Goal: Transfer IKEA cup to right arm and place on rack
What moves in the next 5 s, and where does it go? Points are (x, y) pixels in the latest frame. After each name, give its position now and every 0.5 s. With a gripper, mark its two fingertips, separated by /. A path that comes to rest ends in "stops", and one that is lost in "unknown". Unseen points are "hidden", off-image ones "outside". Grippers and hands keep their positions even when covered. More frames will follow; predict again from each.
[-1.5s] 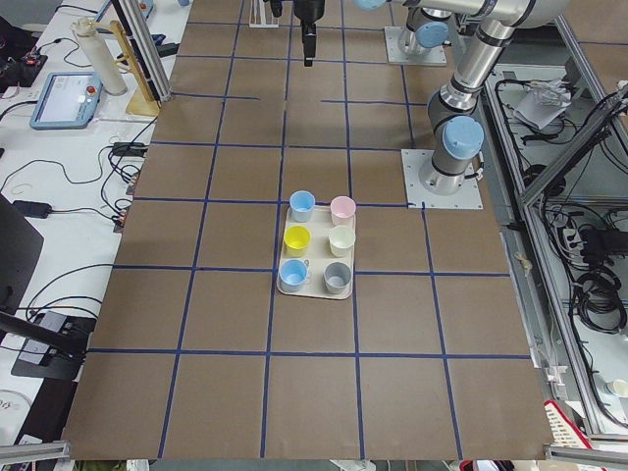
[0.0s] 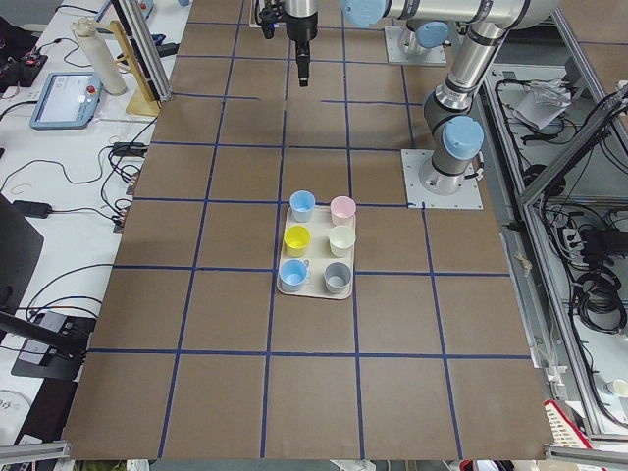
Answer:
light blue cup: (292, 275) (292, 275) (292, 275) (292, 275) (292, 275) (292, 275) (292, 275) (292, 275) (294, 270) (297, 264) (294, 174)
robot's left gripper: (303, 90)/(302, 69) (299, 128)/(300, 104) (300, 200)/(305, 171) (294, 267)/(305, 237) (282, 296)/(291, 265) (285, 303)/(293, 273) (288, 303)/(297, 274) (293, 295)/(297, 280) (297, 285)/(297, 285) (292, 270)/(293, 269) (285, 192)/(285, 191)

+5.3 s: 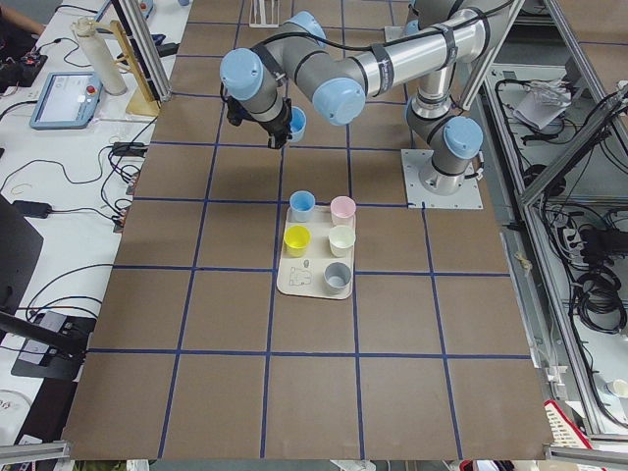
light blue cup: (291, 124) (300, 72) (307, 24) hidden hidden hidden hidden hidden hidden hidden hidden
robot's left gripper: (289, 144)/(289, 144) (307, 80)/(307, 80) (309, 36)/(309, 35) (313, 16)/(313, 16) outside outside outside outside outside outside (319, 3)/outside

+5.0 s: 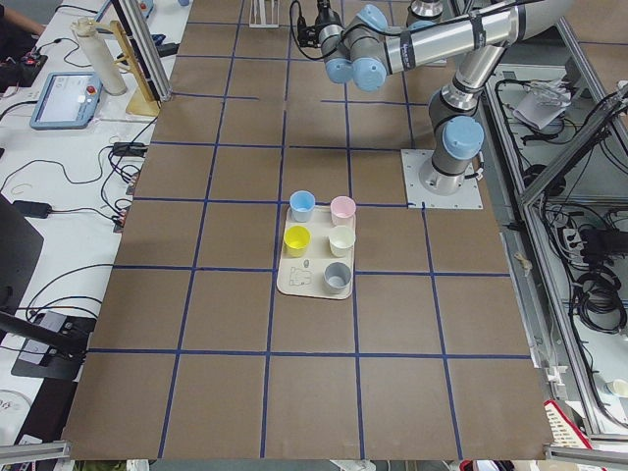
robot's left gripper: (319, 2)/outside (321, 28)/outside (319, 78)/(314, 50) (297, 119)/(296, 95) (289, 95)/(290, 77) (294, 73)/(295, 55) (289, 67)/(289, 49) (287, 70)/(286, 50) (292, 68)/(292, 47) (289, 74)/(288, 52) (280, 78)/(280, 58)

